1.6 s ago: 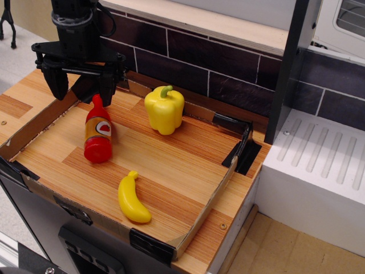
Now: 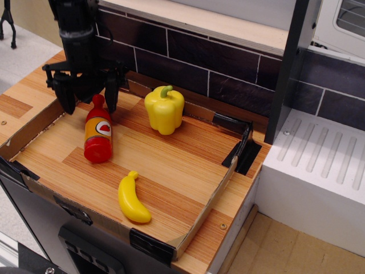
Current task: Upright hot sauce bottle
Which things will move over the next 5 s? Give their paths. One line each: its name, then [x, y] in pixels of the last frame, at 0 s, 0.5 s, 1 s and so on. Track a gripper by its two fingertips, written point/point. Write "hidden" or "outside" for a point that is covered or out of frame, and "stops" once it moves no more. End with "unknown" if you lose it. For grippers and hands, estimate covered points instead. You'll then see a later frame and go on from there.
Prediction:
red hot sauce bottle: [98, 132] [98, 133] [95, 136] [88, 138] [94, 119] [98, 104] [104, 89] [110, 86] [104, 93] [102, 98] [102, 102]
black robot gripper: [70, 114]/[112, 112] [84, 119]/[115, 118] [91, 118]/[108, 118] [86, 118]/[105, 118] [87, 95]/[106, 94] [91, 76]/[108, 75] [96, 56]/[113, 58] [101, 52]/[118, 58] [94, 62]/[118, 73] [85, 56]/[113, 68] [75, 40]/[103, 51]

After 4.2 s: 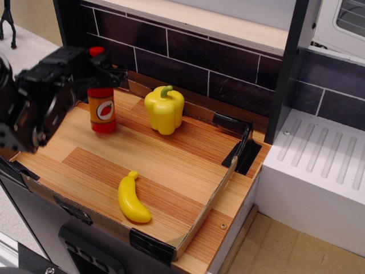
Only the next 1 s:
red hot sauce bottle: [101, 96] [102, 99] [103, 103]
black robot gripper: [91, 66]/[119, 79] [81, 50]/[109, 62] [71, 33]/[99, 45]

